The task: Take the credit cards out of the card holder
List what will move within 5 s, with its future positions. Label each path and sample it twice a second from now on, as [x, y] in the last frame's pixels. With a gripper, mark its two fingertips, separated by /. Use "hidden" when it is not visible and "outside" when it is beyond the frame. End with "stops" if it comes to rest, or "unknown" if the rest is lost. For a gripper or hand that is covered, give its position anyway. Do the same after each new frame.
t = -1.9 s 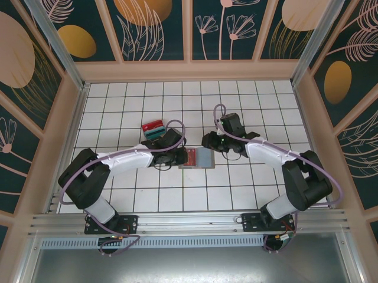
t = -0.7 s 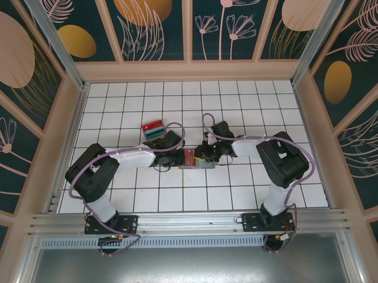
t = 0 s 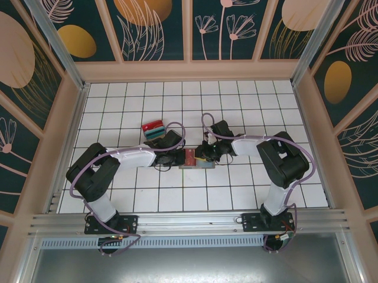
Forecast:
red credit card: [190, 157] [190, 157] [198, 155] [206, 151] [207, 145] [205, 136] [203, 130] [198, 131] [197, 131] [188, 127] hidden
robot's left gripper: [182, 160]/[183, 160] [182, 160]/[183, 160] [182, 160]/[183, 160] [182, 160]/[183, 159] [184, 143]/[191, 141] [192, 137]/[195, 134] [189, 133]/[191, 130] [191, 132]/[194, 129] [192, 130]/[192, 129] [189, 127]/[189, 127] [168, 121]/[168, 122]
robot's right gripper: [195, 156]/[198, 158] [195, 157]/[196, 157] [203, 154]/[203, 154] [211, 153]/[211, 153] [214, 140]/[214, 140] [209, 128]/[209, 128] [209, 129]/[209, 129] [204, 130]/[204, 130] [204, 131]/[204, 131] [201, 130]/[208, 135] [204, 128]/[214, 132]

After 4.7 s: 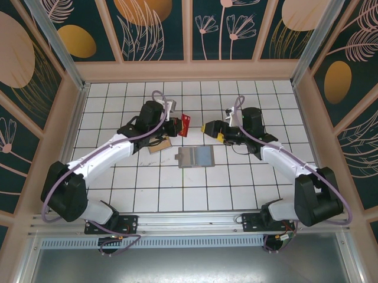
red credit card: [184, 126] hidden hidden hidden hidden hidden [152, 125] stops
robot's left gripper: [181, 123]/[182, 123] [163, 119]/[164, 120] [154, 120]/[154, 121] [155, 128]/[155, 128] [154, 125]/[156, 130] [147, 117]/[152, 124] [145, 92]/[158, 98] [156, 126]/[165, 125] [169, 148]/[177, 145] [176, 155]/[183, 151] [178, 160]/[185, 157]
robot's right gripper: [202, 129]/[211, 135] [205, 127]/[215, 131] [205, 128]/[216, 131] [205, 128]/[216, 132] [205, 128]/[216, 132] [205, 128]/[216, 132] [209, 130]/[217, 132] [215, 153]/[215, 153] [215, 160]/[217, 160] [214, 157]/[215, 157] [214, 157]/[214, 157]

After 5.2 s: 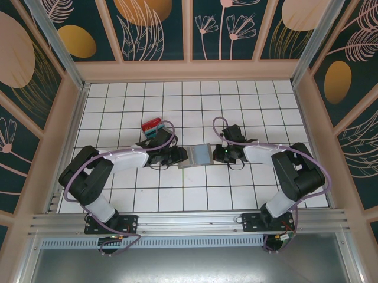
robot's left gripper: [179, 160]/[186, 157] [180, 160]/[187, 158] [180, 163]/[187, 160] [184, 160]/[191, 157] [199, 152]/[206, 150] [188, 155]/[194, 154] [174, 159]/[178, 158] [176, 160]/[180, 159] [178, 160]/[182, 159] [180, 159]/[180, 159] [181, 158]/[181, 158]
robot's right gripper: [214, 157]/[214, 157] [214, 157]/[214, 157] [213, 157]/[214, 157] [212, 157]/[212, 157] [211, 157]/[212, 157] [210, 154]/[212, 154] [196, 144]/[198, 145] [192, 151]/[194, 152] [190, 156]/[193, 156] [193, 155]/[193, 155] [197, 154]/[197, 154]

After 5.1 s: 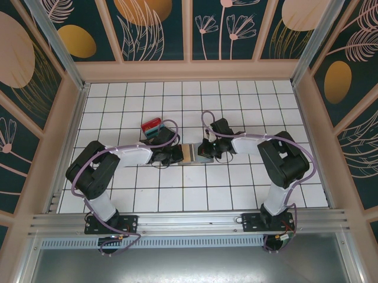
robot's right gripper: [198, 154]/[198, 154] [196, 153]/[198, 153] [194, 153]/[195, 154] [193, 153]/[194, 154] [197, 153]/[197, 153] [201, 153]/[201, 153] [193, 153]/[194, 153] stops

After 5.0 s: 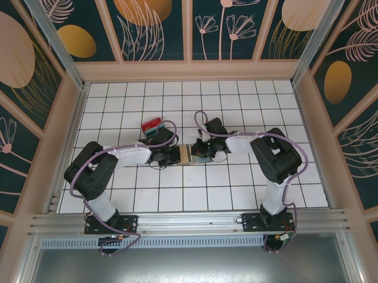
gold card with black stripe: [185, 154] [194, 146] [202, 138] [200, 131] [198, 129] [187, 129] hidden [165, 140] hidden hidden [161, 142]
robot's left gripper: [178, 160]/[179, 160] [178, 160]/[179, 160] [180, 147]/[187, 144] [191, 132]/[194, 128] [193, 129]/[193, 128] [186, 129]/[186, 129] [163, 130]/[163, 130] [160, 134]/[160, 134] [160, 139]/[160, 139] [155, 133]/[158, 138] [154, 112]/[163, 116]
robot's right gripper: [191, 154]/[191, 154] [204, 153]/[204, 153] [211, 144]/[211, 144] [206, 130]/[206, 130] [206, 131]/[206, 131] [204, 132]/[212, 136] [205, 134]/[215, 137] [205, 134]/[215, 138] [204, 136]/[215, 140] [205, 135]/[215, 139] [206, 141]/[216, 144]

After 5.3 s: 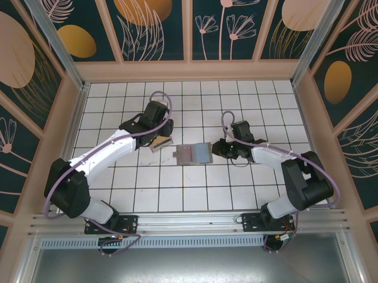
robot's left gripper: [159, 123]/[169, 124] [171, 151]/[180, 148] [179, 157]/[187, 155] [177, 159]/[185, 157] [182, 160]/[190, 158] [189, 156]/[196, 154] [195, 153]/[202, 152] [177, 156]/[177, 155] [178, 159]/[178, 159] stops
robot's right gripper: [212, 150]/[214, 151] [211, 156]/[212, 156] [211, 156]/[211, 156] [210, 155]/[211, 155] [210, 155]/[210, 155] [209, 155]/[209, 155] [209, 155]/[209, 155] [200, 146]/[201, 146] [191, 152]/[192, 152] stops

